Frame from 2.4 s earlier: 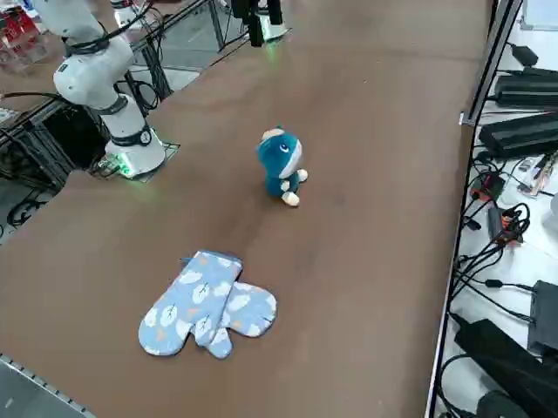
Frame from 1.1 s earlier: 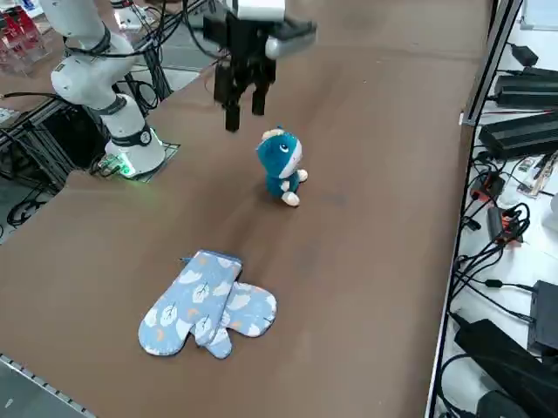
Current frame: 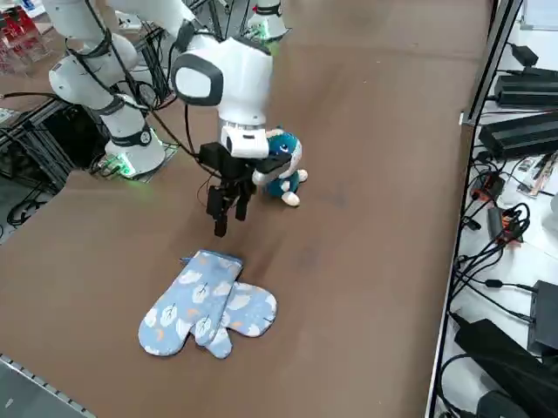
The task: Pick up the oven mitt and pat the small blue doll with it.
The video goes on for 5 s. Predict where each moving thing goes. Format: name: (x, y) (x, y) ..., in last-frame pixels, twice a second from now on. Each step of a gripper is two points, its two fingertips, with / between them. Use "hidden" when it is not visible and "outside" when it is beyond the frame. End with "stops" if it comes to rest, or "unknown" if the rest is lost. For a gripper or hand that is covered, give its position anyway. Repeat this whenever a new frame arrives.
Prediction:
blue leaf-patterned oven mitt: (190, 302) (190, 302) (190, 302) (190, 302) (190, 302) (190, 303) (189, 305) (188, 307) (191, 301) (196, 294) (201, 286)
gripper: (219, 235)/(240, 220) (215, 254)/(234, 238) (221, 260)/(239, 244) (217, 267)/(235, 253) (214, 270)/(231, 256) (211, 272)/(227, 259) (207, 272)/(220, 261) (209, 270)/(217, 264) (213, 267)/(213, 267) (214, 264)/(214, 263) (216, 240)/(216, 239)

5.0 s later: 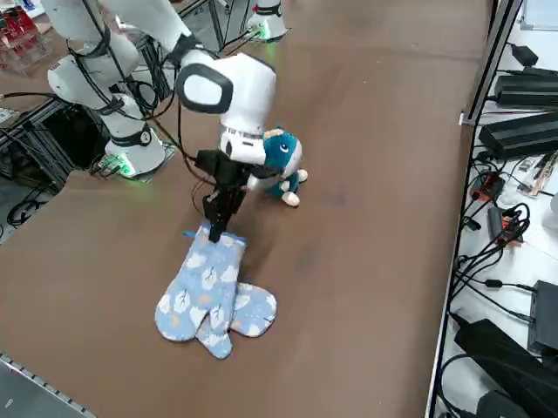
blue leaf-patterned oven mitt: (201, 286) (225, 235) (243, 201) (256, 186) (269, 171) (282, 157) stops
gripper: (216, 240)/(216, 239) (220, 199)/(221, 199) (234, 166)/(235, 166) (245, 151)/(246, 151) (258, 139)/(259, 138) (272, 124)/(273, 123) (279, 116)/(280, 115) (274, 122)/(274, 121) (274, 123)/(275, 122) (263, 125)/(264, 124) (268, 126)/(268, 126)

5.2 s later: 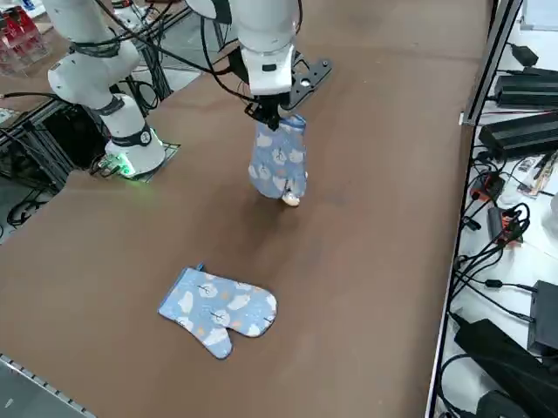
blue leaf-patterned oven mitt: (279, 159) (279, 158) (278, 157) (282, 159) (285, 161) (289, 161) (292, 159) (274, 172) (248, 190) (220, 214) (185, 259)
gripper: (275, 125)/(276, 124) (288, 127)/(289, 126) (272, 124)/(272, 123) (262, 128)/(262, 128) (272, 130)/(273, 130) (291, 123)/(292, 122) (290, 122)/(291, 122) (268, 139)/(269, 138) (238, 155)/(239, 155) (199, 185)/(201, 184) (155, 233)/(156, 232)

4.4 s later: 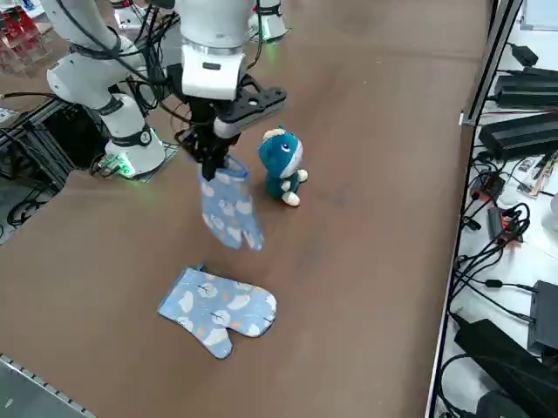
blue leaf-patterned oven mitt: (228, 203) (194, 248) (170, 285) (180, 297) (185, 296) (190, 294) (194, 293) stops
gripper: (210, 176)/(211, 176) (166, 219)/(167, 219) (149, 259)/(150, 259) (171, 262)/(172, 261) (200, 243)/(201, 243) (197, 246)/(199, 243) (200, 252)/(214, 232) (224, 236)/(242, 209) (247, 178)/(267, 147) (263, 129)/(280, 98) (265, 82)/(283, 55)

